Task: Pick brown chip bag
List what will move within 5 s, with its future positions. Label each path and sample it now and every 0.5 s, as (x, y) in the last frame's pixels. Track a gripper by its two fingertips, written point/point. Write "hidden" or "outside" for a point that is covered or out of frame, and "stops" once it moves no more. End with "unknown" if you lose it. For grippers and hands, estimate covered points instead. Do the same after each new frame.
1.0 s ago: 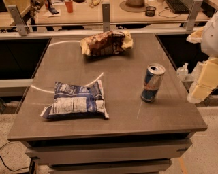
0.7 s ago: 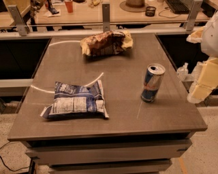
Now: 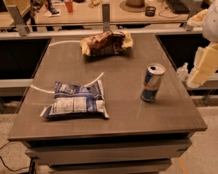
robot gripper: (191, 85)/(188, 23) (180, 67)/(187, 8) (175, 53)/(184, 3) (162, 46)/(174, 6) (152, 41)/(165, 7) (150, 44)/(162, 13) (145, 49)/(156, 19) (138, 53)/(149, 25) (130, 58)/(141, 31) (125, 57)/(135, 31) (119, 56)/(128, 31)

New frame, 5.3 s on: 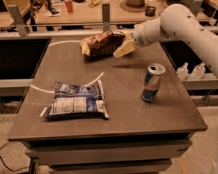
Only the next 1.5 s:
robot gripper: (116, 55)/(124, 31) (115, 52)/(121, 31) (114, 49)/(119, 31) (115, 46)/(119, 35)

